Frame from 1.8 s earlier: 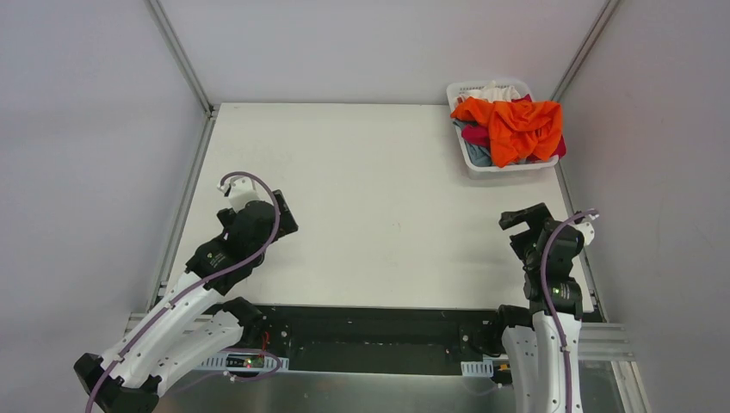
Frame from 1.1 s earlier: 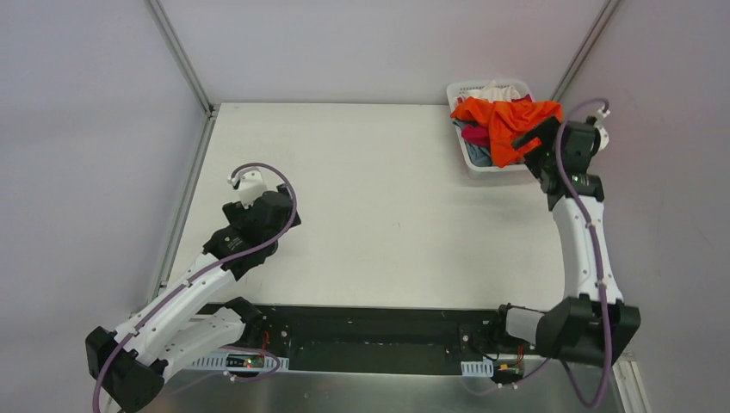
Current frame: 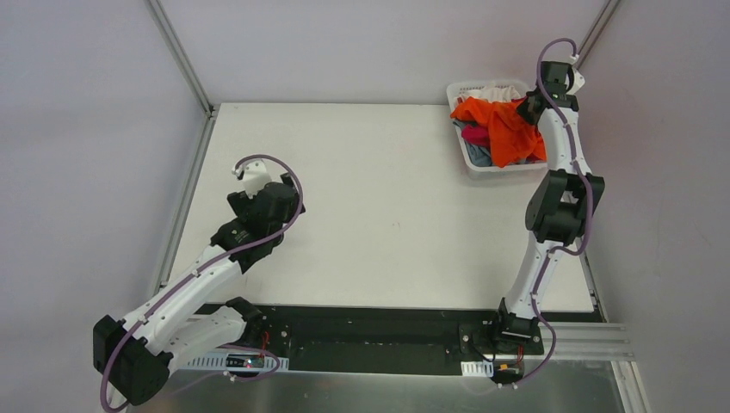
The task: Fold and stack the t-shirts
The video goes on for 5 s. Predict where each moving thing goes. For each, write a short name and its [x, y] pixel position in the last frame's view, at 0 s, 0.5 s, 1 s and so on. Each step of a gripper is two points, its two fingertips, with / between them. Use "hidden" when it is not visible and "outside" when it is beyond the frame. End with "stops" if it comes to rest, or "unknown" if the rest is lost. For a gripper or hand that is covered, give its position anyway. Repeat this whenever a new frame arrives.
orange t-shirt: [513, 128] [495, 92] [443, 144] [390, 198] [395, 200] [400, 201] [401, 201] [396, 203] [391, 200] [385, 186] [382, 175]
robot's left gripper: [255, 206]/[290, 194] [256, 212]/[290, 200] [252, 221]/[285, 208] [245, 231]/[278, 216] [272, 229]/[303, 215] [318, 212]/[344, 202] [346, 206]/[348, 204] [341, 219]/[342, 219] [328, 207]/[328, 207] [306, 148]/[307, 147] [255, 115]/[256, 115]
robot's right gripper: [526, 115]/[526, 115] [506, 50]/[506, 50] [402, 73]/[402, 73] [407, 168]/[407, 168] [444, 157]/[473, 174] [435, 228]/[461, 244] [406, 245]/[433, 256] [401, 246]/[421, 253] [435, 230]/[435, 230] [477, 165]/[477, 165] [512, 124]/[512, 124]

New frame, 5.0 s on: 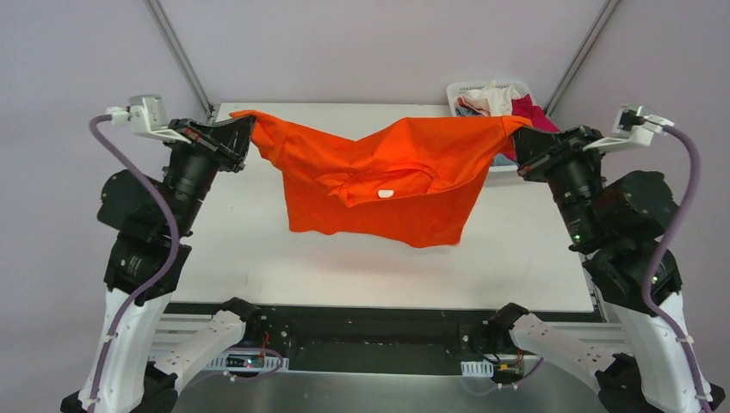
orange t-shirt: [382, 175] [362, 172] [344, 100] [354, 164] [363, 203] [366, 213] [366, 213] [350, 218] [338, 215] stops
robot's left gripper: [253, 113]/[254, 113] [272, 68]/[273, 67] [237, 29]/[238, 29] [264, 190]/[265, 189] [267, 259]/[288, 238] [261, 223]/[288, 200] [317, 206]/[345, 194] [304, 236]/[332, 222] [326, 262]/[355, 252] [339, 250]/[369, 243] [281, 224]/[310, 209]
robot's right gripper: [513, 123]/[513, 123] [466, 85]/[466, 85] [439, 37]/[439, 37] [446, 168]/[446, 168] [465, 214]/[490, 225] [445, 213]/[478, 227] [421, 226]/[451, 237] [402, 209]/[430, 218] [358, 160]/[384, 163] [370, 149]/[397, 150] [379, 197]/[409, 201]

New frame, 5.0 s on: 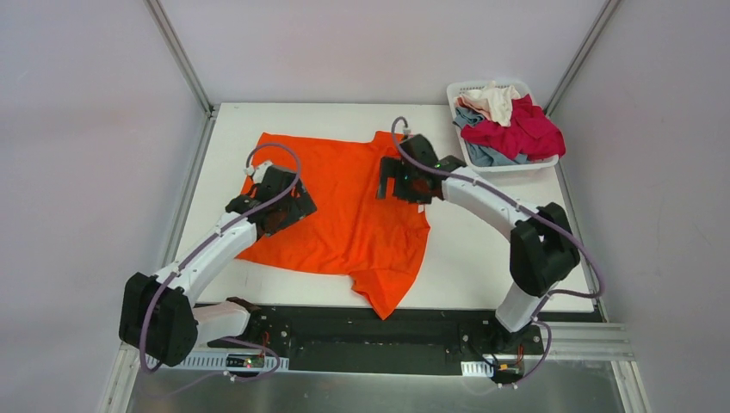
orange t-shirt: [338, 212] [348, 213] [359, 214] [365, 211] [370, 209] [370, 211] [369, 214] stops
robot's left gripper: [281, 225]/[311, 209] [267, 236]/[294, 218] [277, 248]/[304, 229] [293, 250]/[319, 232] [277, 242]/[304, 224] [265, 261]/[292, 242] [258, 268]/[285, 246] [245, 277]/[269, 253] [247, 287]/[265, 266] [251, 285]/[262, 271] [262, 274]/[262, 274]
robot's right gripper: [379, 196]/[410, 199] [389, 215]/[417, 225] [432, 217]/[459, 232] [433, 198]/[460, 211] [432, 208]/[462, 220] [405, 264]/[435, 274] [419, 273]/[449, 284] [415, 294]/[448, 293] [421, 309]/[445, 308] [427, 303]/[444, 303] [438, 300]/[438, 300]

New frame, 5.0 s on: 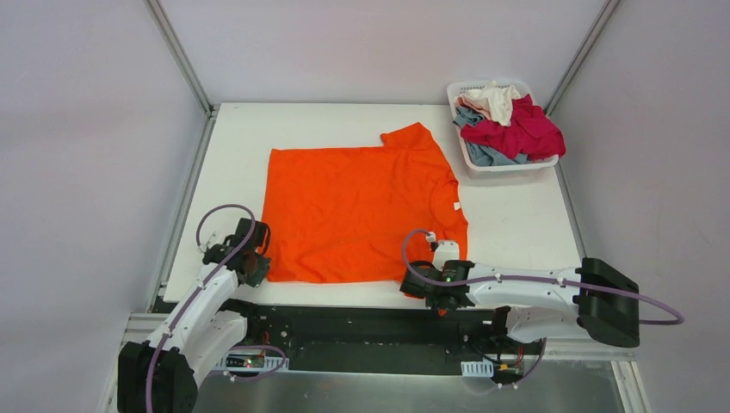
orange t-shirt: [367, 217] [365, 209] [366, 204] [361, 205] [359, 202] [358, 200] [358, 199] [359, 199] [359, 199] [359, 199] [368, 219]
robot's left gripper: [262, 274]/[262, 274] [264, 262]/[264, 261] [255, 253]/[256, 252] [251, 266]/[251, 265] [253, 247]/[253, 247] [252, 237]/[253, 236] [256, 228]/[257, 228] [243, 227]/[265, 202] [258, 226]/[284, 202] [279, 235]/[305, 216] [286, 253]/[312, 234]
robot's right gripper: [438, 300]/[438, 300] [439, 270]/[439, 270] [439, 258]/[439, 258] [437, 259]/[437, 259] [432, 224]/[432, 224] [429, 209]/[429, 209] [426, 204]/[426, 204] [409, 184]/[435, 182] [408, 201]/[440, 204] [413, 220]/[443, 224] [430, 247]/[460, 259]

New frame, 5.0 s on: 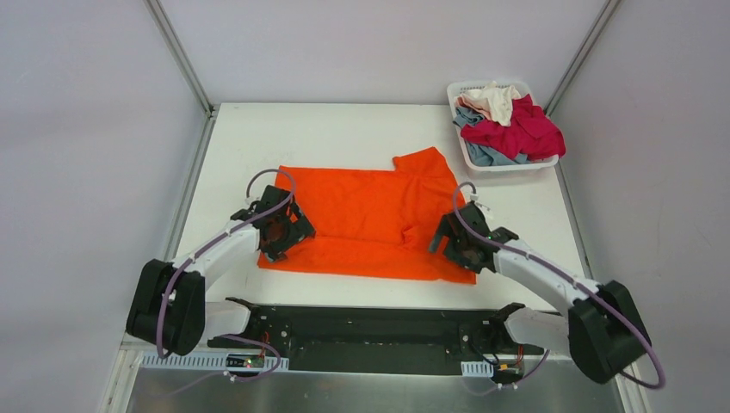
orange t-shirt: [370, 221] [370, 239] [370, 245] stops
robot's left gripper: [286, 256]/[312, 237] [286, 276]/[311, 254] [285, 288]/[310, 265] [276, 234]/[305, 213] [251, 202]/[277, 183] [259, 201]/[275, 189] [270, 198]/[271, 198] [272, 198]/[273, 198] [274, 198]/[274, 197] [274, 198]/[274, 198] [277, 203]/[278, 203]
robot's right gripper: [431, 250]/[460, 263] [435, 266]/[465, 280] [436, 265]/[466, 278] [433, 216]/[464, 227] [419, 155]/[449, 160] [413, 155]/[440, 160] [414, 160]/[438, 165] [415, 166]/[433, 170] [415, 170]/[426, 172] [419, 173]/[419, 173] [422, 182]/[422, 182]

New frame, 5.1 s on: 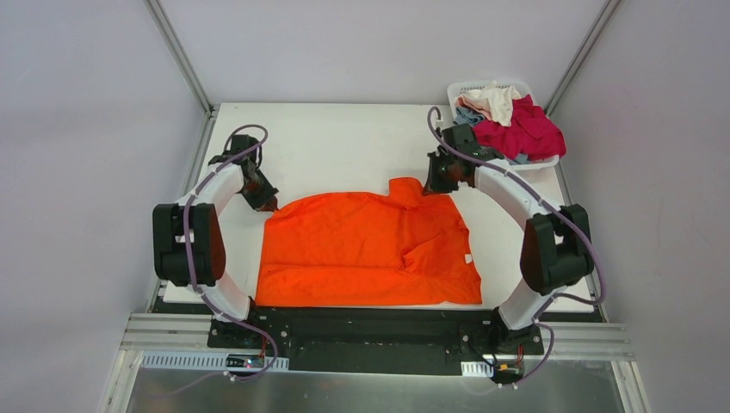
orange t-shirt: [368, 249] [368, 260] stops
robot's left gripper: [275, 208]/[276, 207] [269, 224]/[269, 224] [261, 227]/[262, 226] [262, 232]/[263, 232] [259, 239]/[265, 234] [244, 233]/[269, 208] [273, 250]/[300, 230] stops
robot's right gripper: [425, 191]/[425, 191] [439, 217]/[439, 217] [447, 234]/[447, 234] [445, 253]/[445, 253] [443, 271]/[446, 273] [434, 259]/[460, 276] [398, 239]/[423, 252] [385, 261]/[412, 264] [393, 239]/[422, 244] [384, 286]/[412, 286] [410, 261]/[440, 274]

